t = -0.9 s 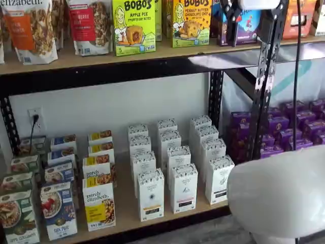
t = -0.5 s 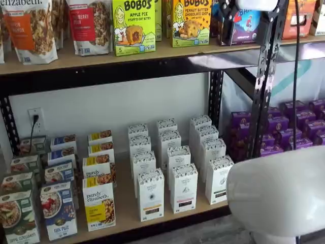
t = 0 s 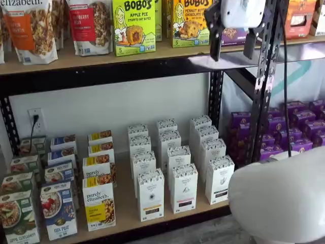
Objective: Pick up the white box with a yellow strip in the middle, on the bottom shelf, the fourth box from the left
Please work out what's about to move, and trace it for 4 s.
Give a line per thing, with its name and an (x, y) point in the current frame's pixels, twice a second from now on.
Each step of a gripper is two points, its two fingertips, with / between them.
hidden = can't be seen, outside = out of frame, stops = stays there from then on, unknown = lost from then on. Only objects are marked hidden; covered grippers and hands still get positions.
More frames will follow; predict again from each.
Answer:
gripper: (216, 54)/(247, 53) (205, 77)/(234, 73) (192, 98)/(219, 94) (172, 116)/(197, 114) (159, 134)/(181, 131) (155, 147)/(175, 143) (149, 157)/(169, 154) (146, 167)/(165, 164) (144, 171)/(163, 168)

